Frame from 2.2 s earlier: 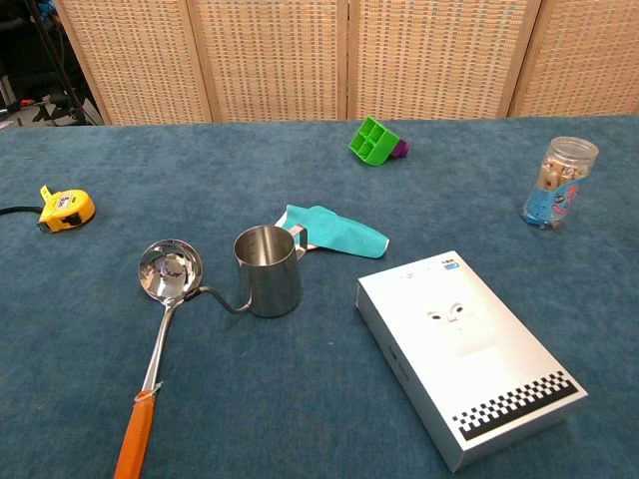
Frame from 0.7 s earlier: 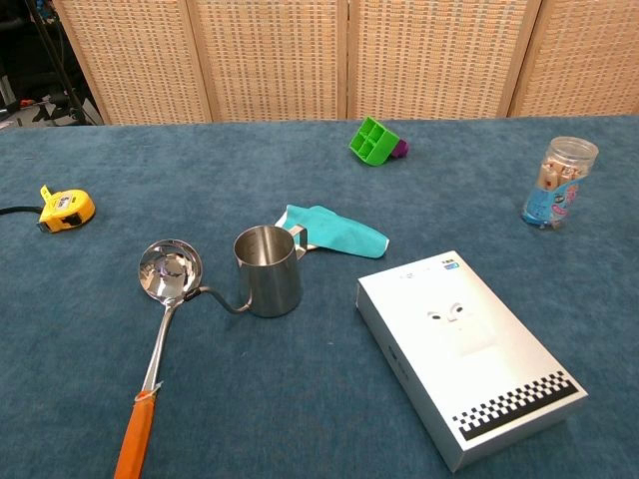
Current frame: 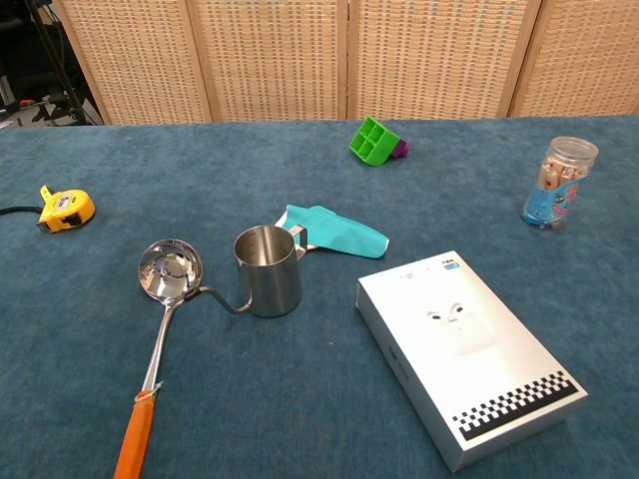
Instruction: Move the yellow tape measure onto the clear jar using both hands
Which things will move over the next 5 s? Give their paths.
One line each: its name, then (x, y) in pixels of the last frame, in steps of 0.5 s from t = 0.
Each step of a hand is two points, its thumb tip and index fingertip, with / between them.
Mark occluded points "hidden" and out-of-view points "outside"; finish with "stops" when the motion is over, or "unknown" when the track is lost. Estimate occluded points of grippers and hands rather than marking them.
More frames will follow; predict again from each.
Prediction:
yellow tape measure: (67, 210) (67, 210) (67, 210) (67, 210) (67, 210) (68, 213) (74, 203) (96, 176) (150, 138) (242, 103) (339, 99)
left robot hand: outside (0, 196)/(34, 147) (20, 229)/(55, 181) (31, 231)/(63, 183) (50, 232)/(81, 187) (56, 234)/(78, 195) (63, 223)/(85, 185) (86, 197)/(107, 158) (141, 161)/(160, 119) (234, 127)/(251, 83) (329, 124)/(346, 78)

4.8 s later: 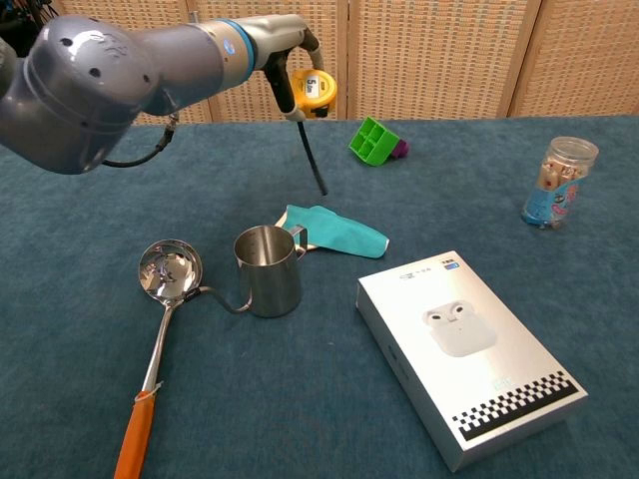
yellow tape measure: (313, 93) (378, 108) (413, 129) (413, 136) (372, 186) stops
left robot hand: (304, 118)/(321, 72) (368, 133)/(383, 88) (401, 152)/(419, 107) (403, 156)/(428, 109) (400, 177)/(413, 125) (376, 140)/(383, 82) (261, 72)/(255, 12) (121, 51)/(105, 0) outside outside outside

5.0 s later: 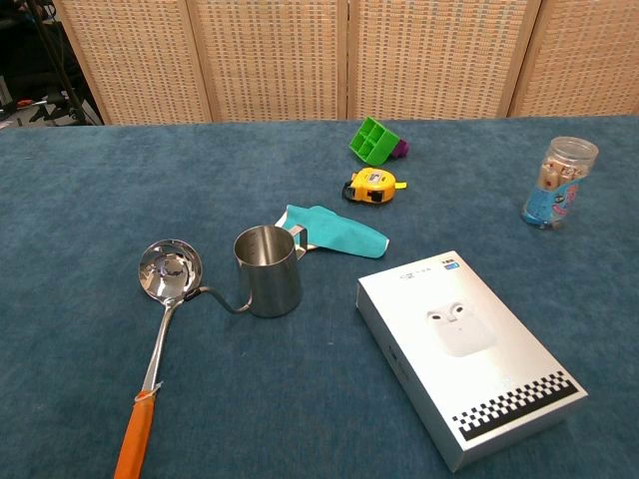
right robot hand: outside outside (554, 93)/(520, 13) (449, 135)/(418, 76) (404, 171)/(375, 121) (389, 179)/(363, 135) (391, 192)/(365, 148) (392, 205)/(367, 160) (390, 208)/(368, 166) (385, 206)/(369, 173) (382, 210)/(368, 178)

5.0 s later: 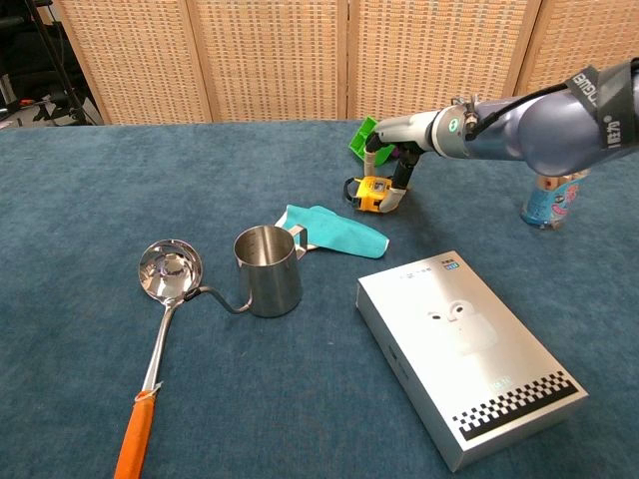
yellow tape measure: (376, 195) (384, 191) (395, 173) (413, 148) (441, 116) (489, 79) (535, 66) (588, 62) (612, 84) (613, 90) (614, 102)
right robot hand: (382, 210)/(368, 178) (391, 207)/(378, 174) (402, 187)/(388, 154) (421, 163)/(407, 129) (450, 132)/(438, 97) (496, 95)/(486, 57) (544, 83)/(534, 43) (596, 79)/(587, 38) (620, 102)/(612, 60) (621, 108)/(611, 65) (623, 120)/(611, 77)

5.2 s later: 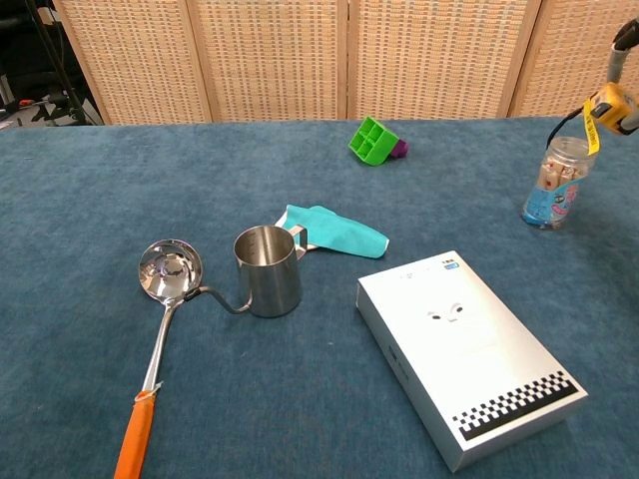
yellow tape measure: (615, 109) (602, 125) (589, 127) stops
right robot hand: (624, 127)/(612, 84) (614, 143)/(600, 100) (599, 144)/(585, 101) (596, 148)/(581, 108) (596, 150)/(579, 111) (594, 151)/(564, 83) (615, 149)/(577, 72) outside outside outside outside

